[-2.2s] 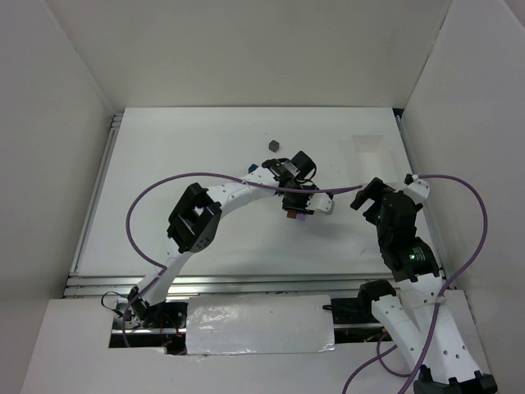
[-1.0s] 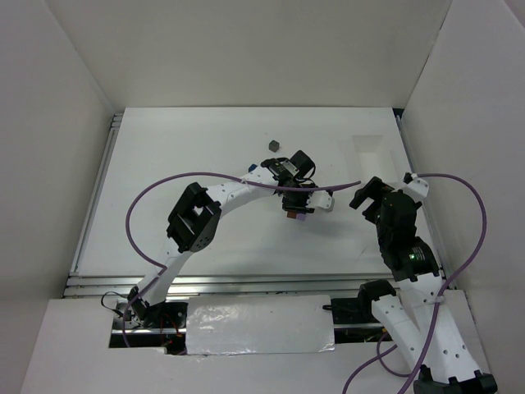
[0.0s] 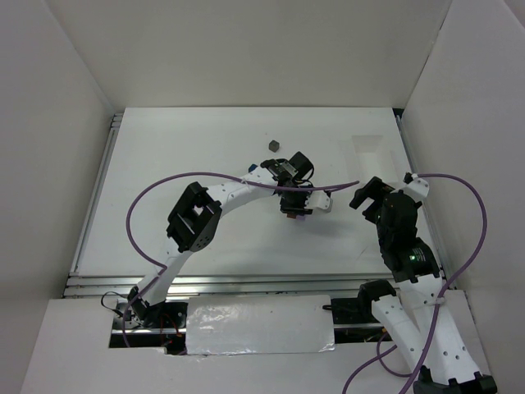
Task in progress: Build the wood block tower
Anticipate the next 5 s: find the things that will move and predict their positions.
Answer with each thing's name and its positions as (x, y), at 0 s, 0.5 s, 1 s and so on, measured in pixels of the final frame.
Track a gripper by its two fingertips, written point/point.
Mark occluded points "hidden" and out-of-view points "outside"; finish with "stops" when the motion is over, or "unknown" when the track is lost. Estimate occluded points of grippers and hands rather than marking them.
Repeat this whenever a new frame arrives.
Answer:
robot's left gripper: (298, 206)/(296, 216) (299, 206)/(297, 215) (300, 205)/(297, 215) (301, 202)/(297, 216) (305, 198)/(300, 222) (289, 159)/(296, 185) (220, 177)/(244, 181) (183, 198)/(208, 192) (176, 210)/(201, 203) (178, 208)/(202, 202) (180, 206)/(203, 200)
robot's right gripper: (358, 191)/(384, 205) (357, 191)/(383, 205) (357, 191)/(383, 205) (357, 192)/(383, 205) (357, 191)/(383, 205) (357, 191)/(383, 204) (333, 196)/(360, 201) (270, 179)/(294, 165) (245, 165)/(262, 149) (253, 173)/(263, 163) (253, 176)/(260, 170)

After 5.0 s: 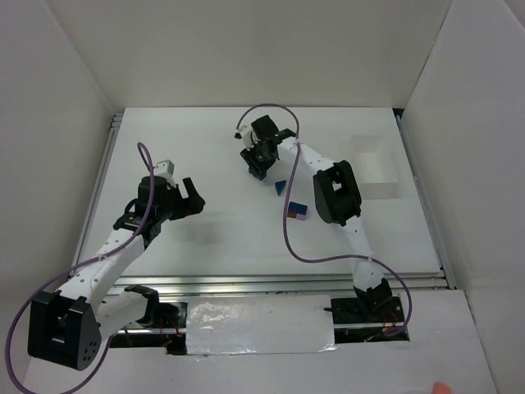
blue notched block: (258, 172) (258, 172) hidden hidden (300, 199) (300, 201) stops
robot's left gripper: (179, 206)/(203, 200) (180, 206)/(204, 201) (181, 205)/(205, 201) (183, 204)/(207, 201) (184, 197)/(209, 196) (188, 199)/(212, 199) (190, 200)/(214, 200) (192, 199)/(216, 199) stops
robot's right gripper: (253, 176)/(259, 170) (253, 175)/(259, 169) (273, 143)/(280, 136) (290, 193)/(294, 184) (298, 199)/(300, 190) (298, 203)/(300, 194) (297, 206)/(299, 198) stops

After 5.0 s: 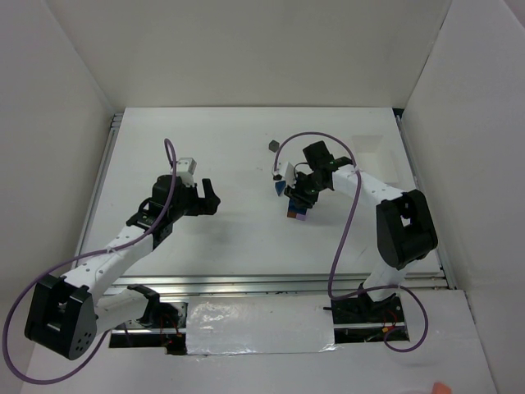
small grey cube: (274, 146) (274, 146) (274, 146) (274, 146) (274, 146) (274, 146) (274, 146) hidden hidden hidden (270, 159)
robot's left gripper: (195, 198)/(219, 199) (196, 197)/(220, 199) (197, 197)/(221, 199) (198, 197)/(222, 199) (198, 198)/(222, 200) (200, 188)/(224, 189) (228, 151)/(250, 155) (261, 143)/(280, 150) (262, 144)/(281, 150) (270, 143)/(278, 146) (265, 156)/(273, 157)
robot's right gripper: (297, 206)/(299, 198) (297, 208)/(299, 200) (297, 209)/(299, 200) (296, 209)/(299, 199) (295, 212)/(299, 196) (294, 200)/(302, 174) (300, 110)/(329, 101) (333, 134)/(359, 141) (336, 137)/(360, 145) (340, 137)/(363, 146) (328, 142)/(352, 149)

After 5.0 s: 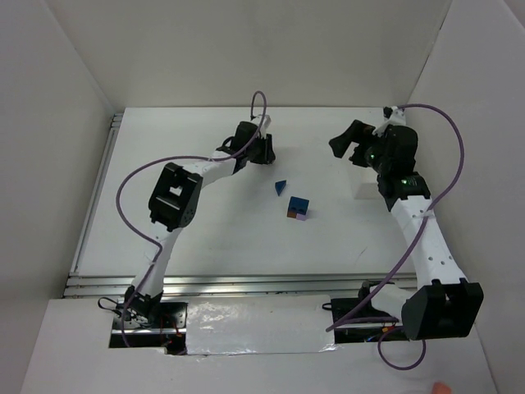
small grey cube: (271, 157) (259, 176) (260, 180) (267, 182) (270, 201) (269, 209) (270, 209) (269, 210) hidden hidden (292, 174)
robot's left gripper: (266, 155)/(274, 156) (251, 180)/(255, 176) (261, 174)/(264, 172) (267, 180)/(270, 179) (270, 203)/(272, 203) (270, 207)/(272, 207) (271, 206)/(272, 206) (269, 207)/(270, 208) (267, 201)/(269, 204) (208, 167)/(227, 171) (181, 184)/(205, 183)
robot's right gripper: (331, 141)/(354, 148) (291, 179)/(314, 175) (271, 203)/(288, 184) (278, 207)/(292, 181) (281, 214)/(279, 183) (276, 220)/(270, 193) (271, 214)/(268, 199) (269, 215)/(266, 203) (268, 206)/(266, 194) (283, 165)/(286, 154) (293, 184)/(295, 175)

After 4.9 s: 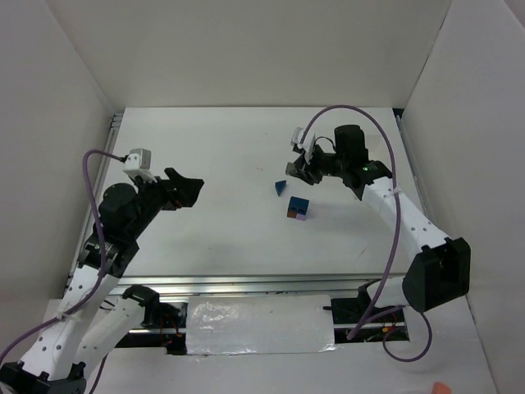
small grey cube: (291, 169) (296, 189) (298, 197) stops
robot's left gripper: (179, 180)/(203, 179) (185, 182)/(209, 180) (188, 180)/(212, 178) (189, 179)/(212, 178) (189, 180)/(213, 178) (191, 180)/(214, 179) (191, 180)/(215, 178) (192, 180)/(215, 179) (194, 181)/(217, 180) stops
robot's right gripper: (290, 173)/(294, 164) (296, 194)/(298, 185) (298, 200)/(301, 192) (299, 197)/(303, 189) (299, 198)/(303, 190) stops

